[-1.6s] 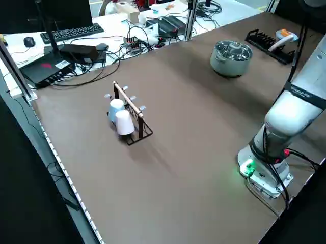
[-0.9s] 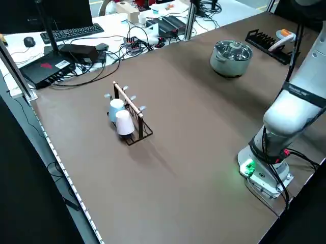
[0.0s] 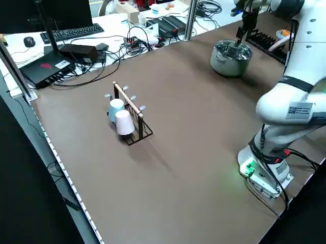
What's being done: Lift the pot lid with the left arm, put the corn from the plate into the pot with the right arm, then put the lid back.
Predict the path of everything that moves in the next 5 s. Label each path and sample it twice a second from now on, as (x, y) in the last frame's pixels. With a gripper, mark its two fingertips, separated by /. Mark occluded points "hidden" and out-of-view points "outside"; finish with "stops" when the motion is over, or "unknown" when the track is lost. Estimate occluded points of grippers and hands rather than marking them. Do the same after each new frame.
glass pot lid: (233, 49) (233, 49) (233, 49) (233, 49) (233, 49) (229, 37) (224, 28) (212, 40) (200, 51) (193, 57) (193, 58)
orange corn cob: (287, 34) (287, 34) (287, 34) (287, 34) (287, 34) (287, 32) (286, 30) (279, 26) (271, 23) (260, 27) (247, 37)
left gripper: (237, 45)/(247, 40) (236, 46)/(243, 42) (235, 47)/(240, 44) (234, 46)/(239, 44) (234, 45)/(238, 43) (229, 33)/(233, 31) (224, 23)/(227, 21) (211, 35)/(215, 33) (198, 46)/(203, 44) (191, 52)/(197, 50) (191, 53)/(197, 51)
right gripper: outside outside (283, 36)/(293, 32) (284, 36)/(292, 32) (285, 36)/(290, 33) (285, 34)/(290, 31) (284, 32)/(289, 28) (277, 29)/(281, 25) (269, 25)/(274, 21) (257, 29)/(261, 25) (244, 39)/(248, 35)

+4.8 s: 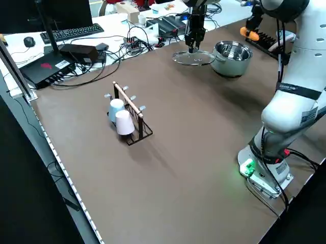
glass pot lid: (194, 57) (193, 58) (193, 58) (192, 55) (192, 49) (197, 44) (212, 44) (227, 44) (234, 45) (234, 48) (233, 49)
orange corn cob: (250, 34) (242, 42) (234, 50) (231, 54) stops
left gripper: (191, 53)/(197, 51) (191, 53)/(196, 51) (190, 53)/(196, 51) (189, 50)/(196, 48) (190, 44)/(196, 42) (197, 39)/(201, 37) (212, 40)/(216, 38) (227, 41)/(230, 39) (234, 42)/(237, 40) (234, 44)/(237, 42) (234, 45)/(237, 43)
right gripper: (247, 36)/(251, 32) (239, 44)/(244, 40) (232, 53)/(236, 49) (228, 56)/(233, 52) (228, 56)/(234, 52) (227, 55)/(235, 52) outside outside outside outside outside

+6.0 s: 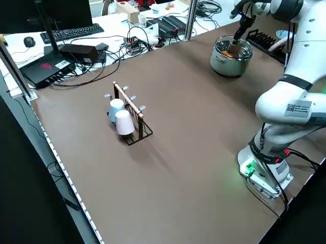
left gripper: (234, 44)/(237, 42) (234, 44)/(237, 42) (234, 45)/(237, 43) (234, 45)/(237, 43) (234, 45)/(237, 43) (235, 46)/(238, 44) (232, 41)/(235, 38) (220, 25)/(227, 20) (205, 13)/(221, 11) (198, 11)/(214, 8) (192, 9)/(208, 6)

